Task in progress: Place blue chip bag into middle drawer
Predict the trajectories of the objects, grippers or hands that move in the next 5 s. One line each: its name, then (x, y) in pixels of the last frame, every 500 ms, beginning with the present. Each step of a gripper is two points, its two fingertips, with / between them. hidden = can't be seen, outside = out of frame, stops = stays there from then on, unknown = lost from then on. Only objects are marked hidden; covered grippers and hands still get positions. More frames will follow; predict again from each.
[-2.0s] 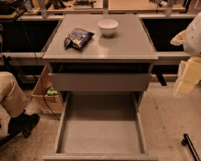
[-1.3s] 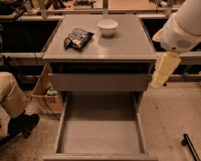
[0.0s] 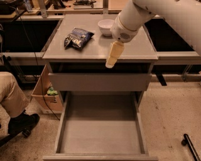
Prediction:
blue chip bag: (78, 39) (78, 39) (78, 39) (77, 38) (76, 37) (76, 36) (77, 34) (78, 37) (82, 41) (86, 43) (85, 47)
robot gripper with yellow fingers: (109, 66)/(111, 30) (95, 64)/(101, 34) (82, 60)/(91, 36) (79, 56)/(87, 34) (76, 51)/(84, 33) (75, 46)/(81, 33) (78, 40)/(80, 35) (80, 40)/(82, 37) (85, 42)/(87, 40) (90, 45)/(92, 42) (89, 51)/(90, 48)

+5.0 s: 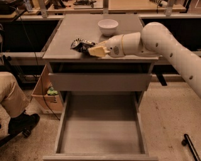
blue chip bag: (85, 47) (84, 54) (88, 66) (93, 78) (96, 88) (99, 98) (113, 111) (115, 117) (117, 124) (116, 125) (114, 127)
robot gripper with yellow fingers: (89, 51)/(90, 48) (90, 59)/(92, 56) (92, 66)/(95, 62) (96, 74)/(99, 70) (99, 85)/(101, 81) (102, 96)/(104, 92) (110, 107)/(111, 103) (115, 115)/(116, 110) (121, 122)/(121, 118) (119, 128)/(119, 124) (117, 135)/(117, 130)

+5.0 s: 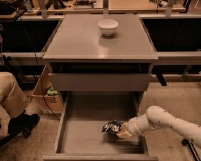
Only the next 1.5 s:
blue chip bag: (114, 127) (114, 128) (115, 124) (116, 120)
robot gripper with yellow fingers: (117, 135)/(117, 130) (116, 136)/(117, 131) (117, 142)/(119, 125) (118, 147)/(121, 120)

